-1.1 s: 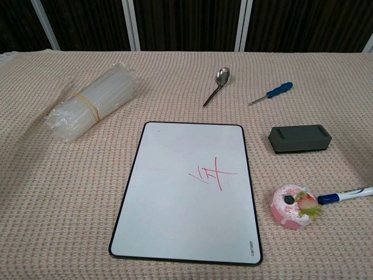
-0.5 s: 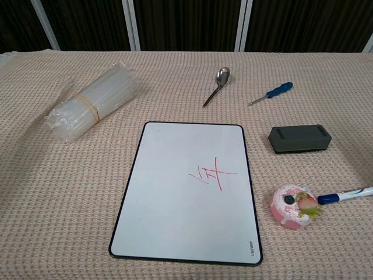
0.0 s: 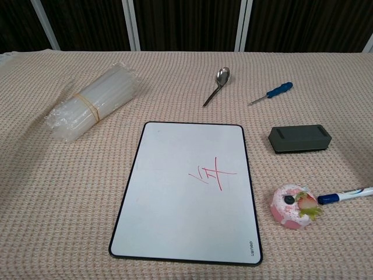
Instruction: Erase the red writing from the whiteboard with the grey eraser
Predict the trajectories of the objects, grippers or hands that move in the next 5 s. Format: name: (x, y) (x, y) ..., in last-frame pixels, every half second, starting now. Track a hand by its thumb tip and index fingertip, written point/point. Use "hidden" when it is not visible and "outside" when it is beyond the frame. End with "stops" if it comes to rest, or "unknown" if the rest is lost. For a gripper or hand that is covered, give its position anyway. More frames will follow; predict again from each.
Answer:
grey eraser: (300, 139) (300, 139) (300, 139) (300, 139) (300, 139) (299, 139) (296, 139) (274, 133) (228, 136) (208, 152) (209, 173)
robot hand: outside outside (365, 135)/(329, 93) (328, 151)/(299, 112) (305, 146)/(284, 119) (297, 147)/(280, 124) (291, 144)/(279, 126) (268, 138)/(257, 120) (221, 141)/(212, 122) (200, 160)/(192, 139) (202, 182)/(191, 159)

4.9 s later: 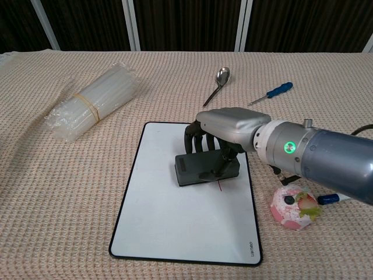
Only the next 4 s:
grey eraser: (207, 167) (217, 195) (225, 166) (245, 135) (284, 116) (314, 133) (320, 155) stops
robot hand: (199, 176)/(189, 154) (210, 207)/(196, 181) (217, 176)/(207, 152) (237, 142)/(230, 122) (276, 122)/(268, 103) (310, 140)/(296, 119) (320, 163)/(300, 135) (328, 167)/(293, 112) outside

